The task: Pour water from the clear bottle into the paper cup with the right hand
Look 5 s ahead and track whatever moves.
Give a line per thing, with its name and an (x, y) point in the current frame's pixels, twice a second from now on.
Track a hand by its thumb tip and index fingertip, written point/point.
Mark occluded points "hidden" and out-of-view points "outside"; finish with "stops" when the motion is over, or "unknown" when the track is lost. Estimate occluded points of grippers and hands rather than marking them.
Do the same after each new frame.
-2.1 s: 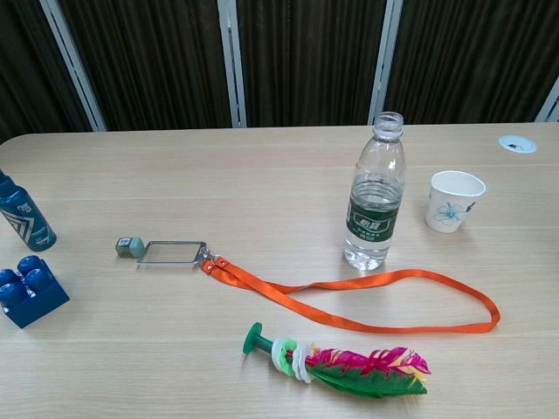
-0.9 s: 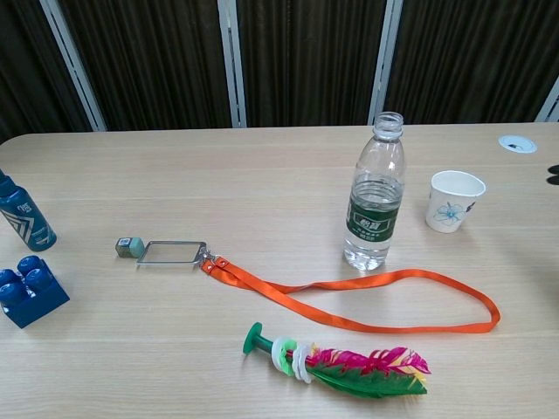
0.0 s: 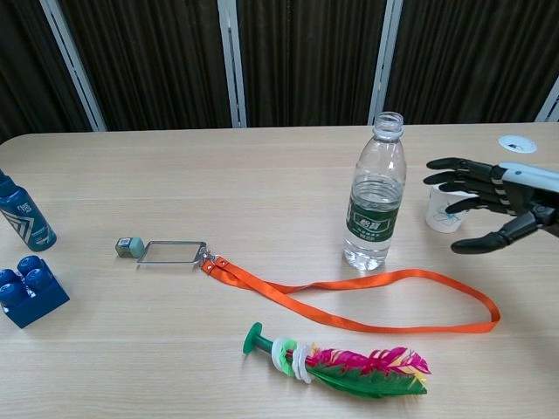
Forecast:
clear water bottle with green label: (376, 197) (376, 197) (376, 197) (371, 197) (365, 197) (383, 179) (467, 121) (557, 144) (557, 163) (557, 166) (553, 166)
right robot hand: (452, 247)/(428, 165) (414, 238)/(397, 162) (378, 234)/(367, 160) (347, 225)/(343, 155) (336, 221)/(334, 162) (351, 188)/(348, 168) (430, 136)/(427, 114) (532, 169)/(526, 146) (533, 184)/(529, 154) (528, 187)/(523, 151) (524, 188)/(516, 149)

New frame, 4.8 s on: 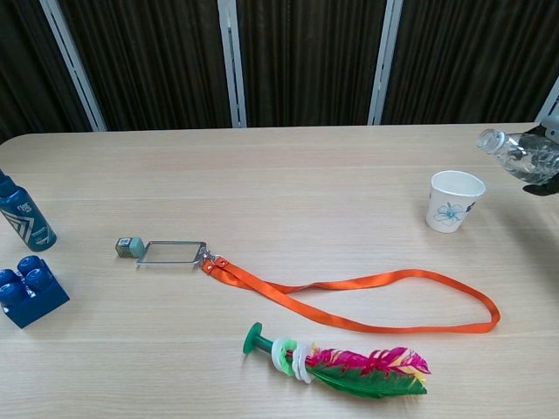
clear water bottle with green label: (555, 166) (551, 166) (553, 165) (556, 164) (557, 161) (557, 159) (557, 157) (557, 156) (555, 148) (530, 130) (485, 145)
right robot hand: (524, 188)/(517, 150) (525, 189)/(515, 148) (528, 187)/(518, 147) (532, 186)/(520, 146) (535, 183)/(522, 143) (540, 180)/(525, 140) (543, 178)/(528, 139) (542, 178)/(529, 139) (531, 170)/(525, 137) (501, 153)/(497, 131) (450, 167)/(443, 146)

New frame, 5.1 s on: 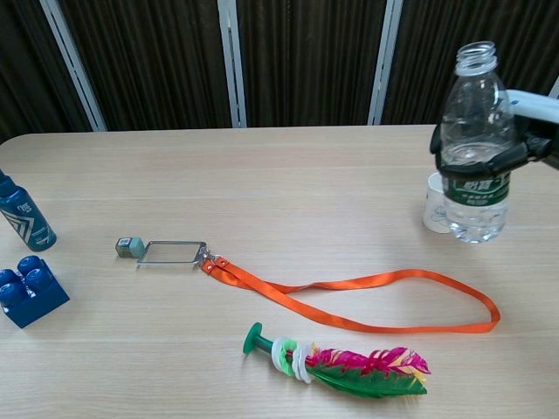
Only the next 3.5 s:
clear water bottle with green label: (476, 148) (393, 174) (389, 175) (399, 193) (411, 201) (429, 207) stops
right robot hand: (440, 170)/(432, 149) (361, 194)/(356, 175) (357, 189)/(356, 173) (368, 207)/(363, 178) (384, 217)/(373, 167) (412, 220)/(397, 160) (464, 227)/(446, 145) outside

